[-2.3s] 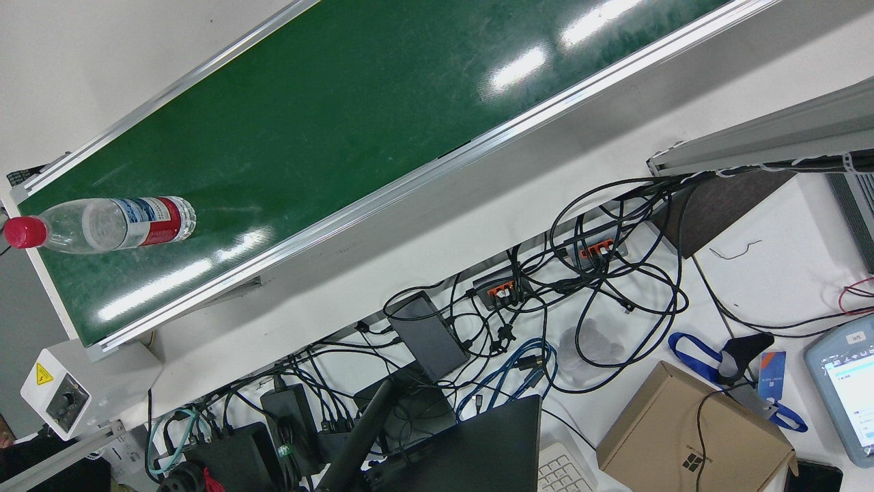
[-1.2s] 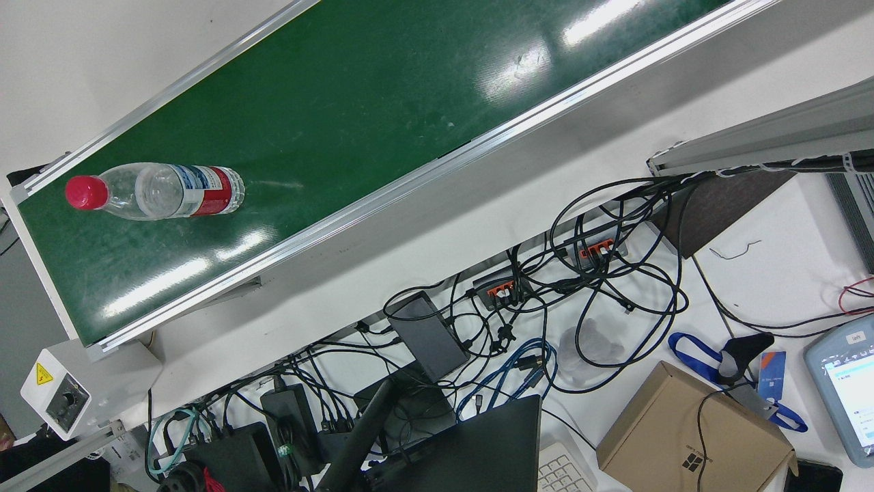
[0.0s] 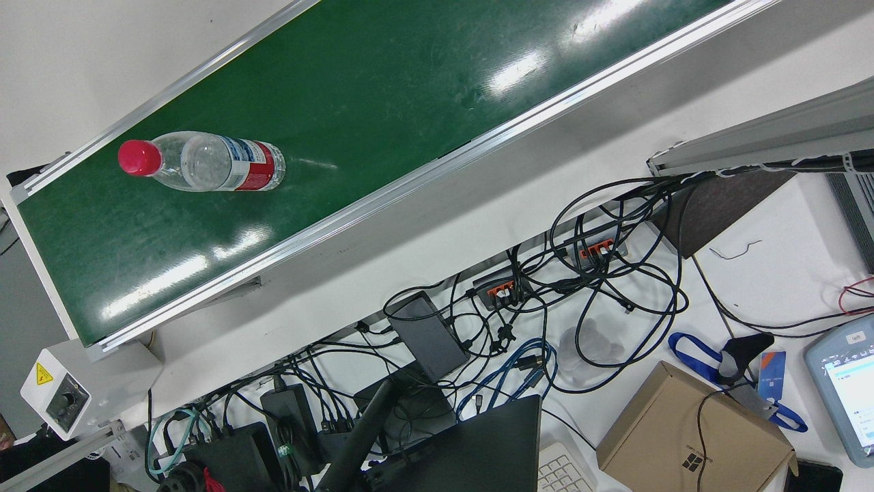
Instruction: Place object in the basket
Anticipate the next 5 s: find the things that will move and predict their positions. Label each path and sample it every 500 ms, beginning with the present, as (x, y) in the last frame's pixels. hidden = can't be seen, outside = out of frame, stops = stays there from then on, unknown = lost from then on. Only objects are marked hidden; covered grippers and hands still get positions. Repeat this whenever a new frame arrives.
clear plastic bottle with red cap: (205, 163) (231, 147) (257, 131) (283, 116) (303, 103) (331, 86) (359, 68) (388, 52) (418, 37) (448, 22) (476, 10)

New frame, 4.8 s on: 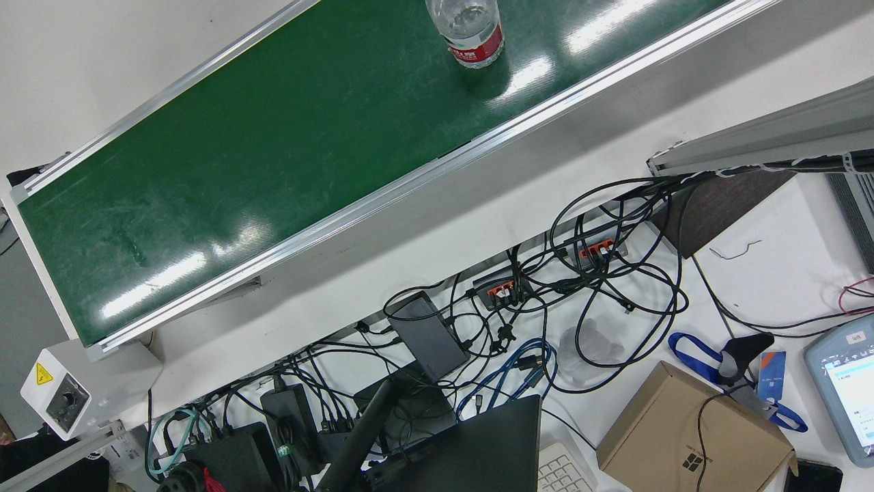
clear plastic bottle with red cap: (464, 14) (491, 5) (530, 3) (564, 1) hidden hidden hidden hidden hidden hidden hidden

